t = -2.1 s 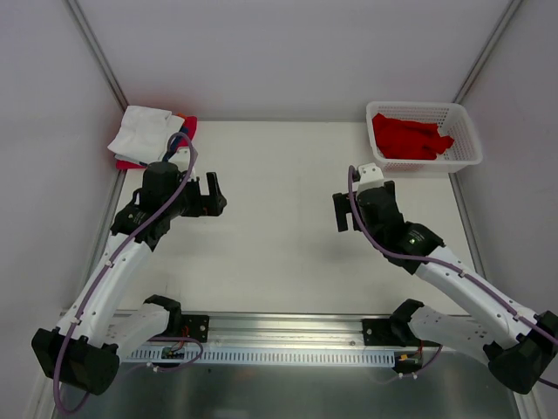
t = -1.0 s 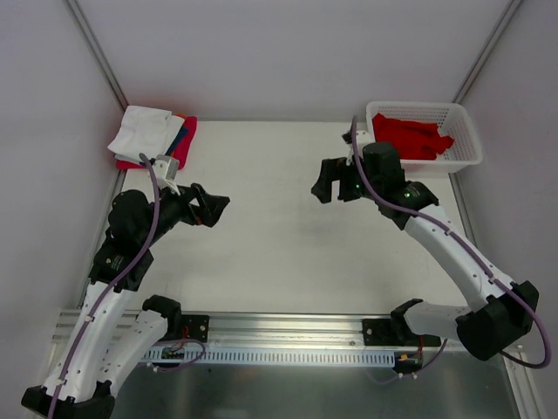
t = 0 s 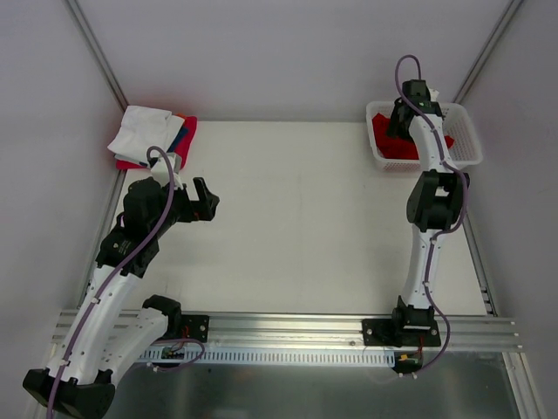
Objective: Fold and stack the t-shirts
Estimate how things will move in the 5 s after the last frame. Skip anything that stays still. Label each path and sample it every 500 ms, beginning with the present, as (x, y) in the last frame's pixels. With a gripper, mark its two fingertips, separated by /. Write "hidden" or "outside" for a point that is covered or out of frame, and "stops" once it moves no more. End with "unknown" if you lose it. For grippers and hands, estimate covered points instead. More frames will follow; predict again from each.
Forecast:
red t-shirt: (408, 139) (410, 144) (409, 142) (408, 139) (409, 141) (405, 143) (392, 139) (368, 166) (340, 227) (322, 261) (312, 272)
robot's left gripper: (186, 196)/(218, 197) (186, 196)/(217, 197) (186, 196)/(217, 197) (185, 196)/(217, 197) (185, 196)/(217, 197) (185, 196)/(217, 197) (186, 196)/(217, 197) (187, 196)/(218, 198) (187, 197)/(218, 199) (185, 197)/(216, 198) (231, 203)/(256, 210)
robot's right gripper: (398, 139)/(425, 146) (429, 171)/(455, 181) (389, 146)/(416, 156) (392, 142)/(421, 150) (402, 152)/(428, 162) (409, 161)/(409, 161) (389, 119)/(389, 119) (370, 118)/(370, 118) (325, 153)/(327, 151) (258, 275)/(284, 258) (321, 242)/(354, 239)

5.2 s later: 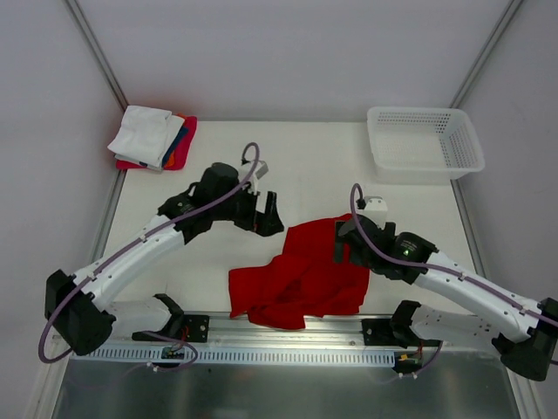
red t-shirt: (309, 276) (307, 275) (305, 274) (303, 273) (303, 274) (303, 274) (303, 274) (303, 274) (301, 274) (290, 269) (283, 233)
robot's left gripper: (259, 217)/(283, 226) (252, 233)/(281, 239) (240, 237)/(270, 241) (239, 239)/(268, 243) (237, 239)/(267, 242) (235, 244)/(264, 247) (236, 243)/(265, 246) (235, 245)/(264, 248) (234, 246)/(263, 250) (235, 247)/(264, 250) (246, 246)/(274, 252)
robot's right gripper: (338, 249)/(371, 249) (341, 262)/(369, 270) (315, 255)/(342, 263) (337, 229)/(365, 237) (312, 254)/(340, 258) (307, 264)/(335, 269) (320, 262)/(350, 266) (323, 271)/(352, 275) (318, 270)/(337, 272) (321, 252)/(321, 252) (297, 143)/(297, 143)

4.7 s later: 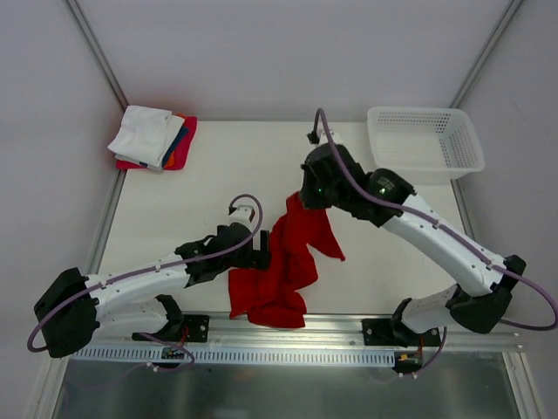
red t-shirt: (282, 265) (284, 229) (284, 228) (285, 223) (292, 228) (297, 227) (298, 227) (298, 232) (299, 252) (288, 261) (271, 248)
robot's left gripper: (242, 251)/(270, 256) (248, 240)/(276, 247) (280, 245)/(307, 258) (255, 278)/(286, 289) (240, 274)/(271, 282) (242, 279)/(268, 286) (247, 279)/(267, 284) (256, 280)/(257, 280) (257, 267)/(258, 268) (238, 244)/(239, 245) (207, 177)/(208, 177)
robot's right gripper: (302, 195)/(302, 195) (303, 141)/(303, 141) (279, 168)/(279, 168) (299, 162)/(299, 162) (309, 166)/(309, 166) (315, 166)/(315, 166) (315, 168)/(315, 168) (318, 177)/(318, 177) (333, 207)/(369, 198) (321, 252)/(352, 248) (302, 254)/(332, 250)

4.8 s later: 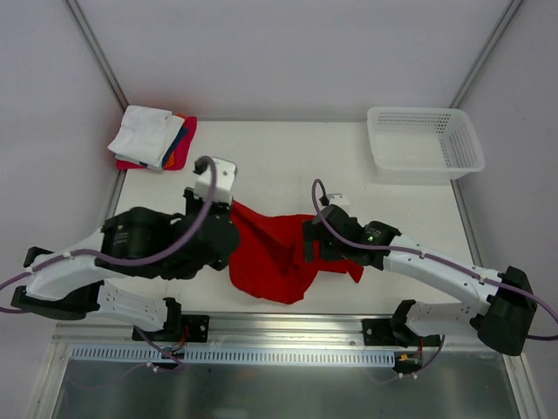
red t-shirt: (282, 251) (248, 242) (239, 252) (236, 255) (235, 255) (235, 257) stops
robot's left gripper: (225, 202)/(226, 202) (197, 147)/(197, 147) (212, 160)/(213, 160) (199, 163)/(200, 163) (203, 167)/(204, 168) (202, 172)/(203, 173) (207, 180)/(207, 180) (201, 183)/(202, 183) stops
robot's right gripper: (305, 253)/(336, 249) (297, 253)/(328, 249) (261, 254)/(291, 247) (242, 287)/(272, 277) (224, 300)/(254, 289) (252, 290)/(280, 272) (273, 300)/(288, 271) (255, 303)/(263, 274) (269, 285)/(278, 261) (264, 287)/(272, 263) (260, 287)/(268, 263)

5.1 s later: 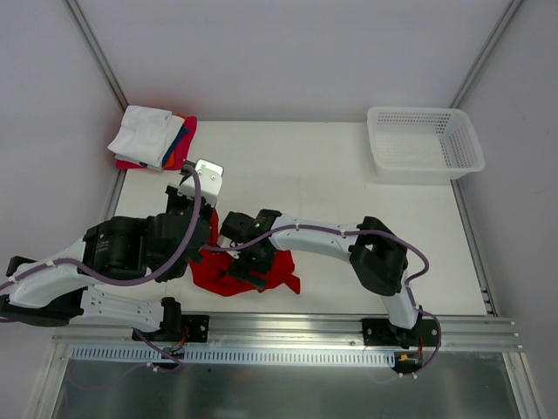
red t-shirt: (235, 260) (235, 260) (235, 260) (235, 260) (236, 260) (241, 261) (244, 257) (285, 250) (286, 256) (278, 265) (283, 294)
robot's left gripper: (202, 185)/(202, 186) (201, 186)/(202, 187) (202, 186)/(202, 187) (201, 186)/(202, 187) (201, 186)/(202, 187) (205, 190)/(206, 190) (203, 196)/(204, 196) (185, 191)/(185, 191) (156, 190)/(157, 190) (134, 207)/(134, 208) (113, 249)/(113, 250)
robot's right gripper: (260, 287)/(268, 263) (261, 289)/(269, 265) (263, 287)/(271, 267) (265, 283)/(269, 273) (269, 280)/(269, 280) (272, 278)/(272, 278) (278, 234)/(278, 234) (351, 195)/(351, 195) (429, 197)/(429, 197) (420, 183)/(420, 183) (449, 239)/(449, 239)

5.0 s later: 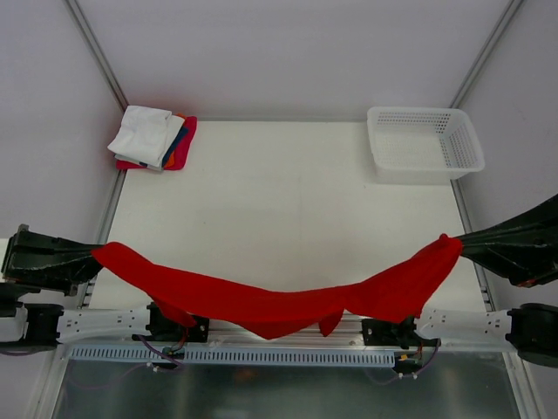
red t-shirt: (283, 294) (356, 292) (294, 265) (303, 283) (305, 314) (321, 361) (335, 376) (300, 311) (286, 293) (291, 287) (295, 278)
robot's left gripper: (113, 249)/(113, 250) (169, 240)/(169, 241) (105, 238)/(105, 239) (114, 262)/(114, 263) (60, 314)/(60, 316) outside (21, 392)/(21, 393) (158, 256)/(158, 256) (200, 222)/(201, 223) (212, 193)/(212, 194) (211, 182)/(211, 182)
robot's right gripper: (449, 239)/(449, 239) (540, 209)/(540, 209) (453, 199)/(453, 199) (477, 216)/(477, 216) (469, 249)/(469, 249) (553, 296)/(553, 296) outside (420, 182)/(420, 182) (380, 192)/(380, 192) (372, 185)/(372, 185) (362, 180)/(362, 180)

